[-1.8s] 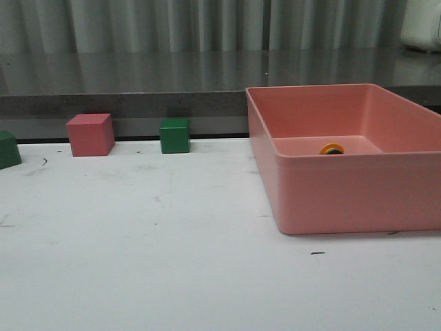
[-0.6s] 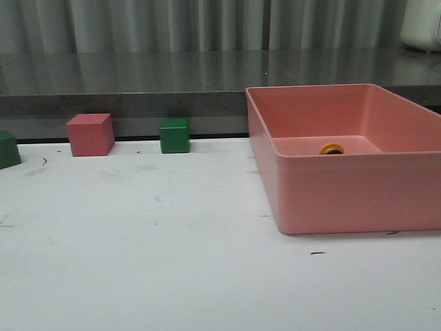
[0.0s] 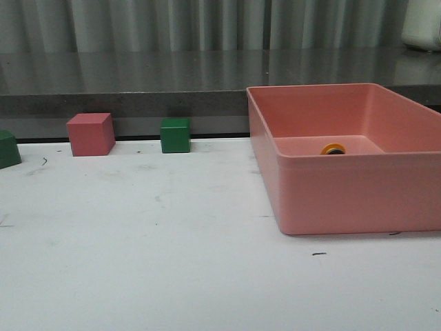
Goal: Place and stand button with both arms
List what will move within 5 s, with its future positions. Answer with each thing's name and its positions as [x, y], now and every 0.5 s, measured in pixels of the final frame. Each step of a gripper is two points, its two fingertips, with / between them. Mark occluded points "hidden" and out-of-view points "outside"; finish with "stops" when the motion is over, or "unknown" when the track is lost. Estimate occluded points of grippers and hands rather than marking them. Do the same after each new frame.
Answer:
yellow-capped push button: [337, 164] [337, 164] [337, 164] [337, 164] [337, 164] [337, 164] [337, 164] [343, 145] [315, 79] [150, 94] [127, 182]
robot's right gripper: outside outside outside outside [331, 86]/[381, 93] [317, 143]/[363, 146] [320, 170]/[365, 173] [326, 160]/[352, 163] [301, 81]/[328, 84] [127, 85]/[160, 88] [103, 196]/[136, 193]

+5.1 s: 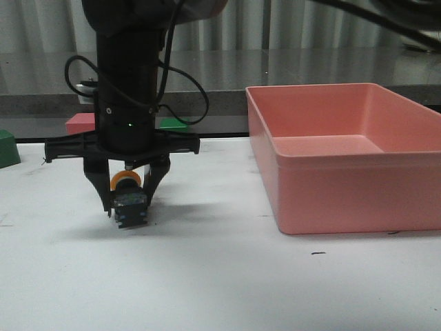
robot's left gripper: outside outside outside outside outside outside outside outside outside outside/[34, 48] [80, 160]/[135, 146]
robot's right gripper: [110, 207]/[142, 204] [110, 216]/[143, 213] [79, 111]/[108, 113] outside outside outside outside outside stops

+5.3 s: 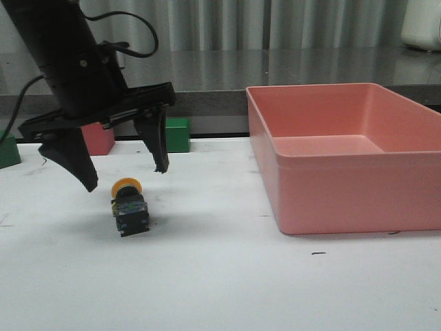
yellow-capped push button: [129, 207] [129, 207] [126, 199] [125, 183] [128, 134] [132, 86] [129, 89] [111, 106] [91, 105] [65, 115] [60, 151]
robot's left gripper: [102, 189]/[155, 175] [108, 214]/[154, 201] [119, 220]/[148, 211] [116, 185]/[142, 181] [117, 92]/[142, 89] [124, 90]/[150, 87] [122, 93]/[147, 90] [104, 105]/[129, 105] [91, 115]/[114, 116] [63, 109]/[85, 113] [63, 195]/[85, 202]

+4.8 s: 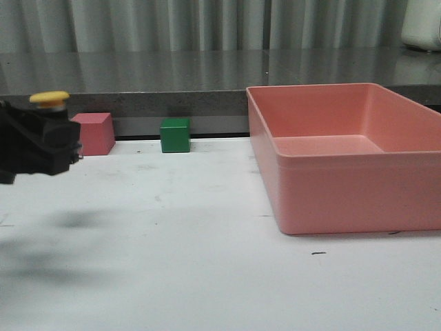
yellow-capped push button: [56, 130] [66, 176] [70, 195] [71, 199] stops
robot's left gripper: [57, 134]/[79, 139] [65, 199]/[86, 205] [66, 203]/[89, 209] [68, 195]/[102, 207] [31, 102]/[74, 108] outside outside stops

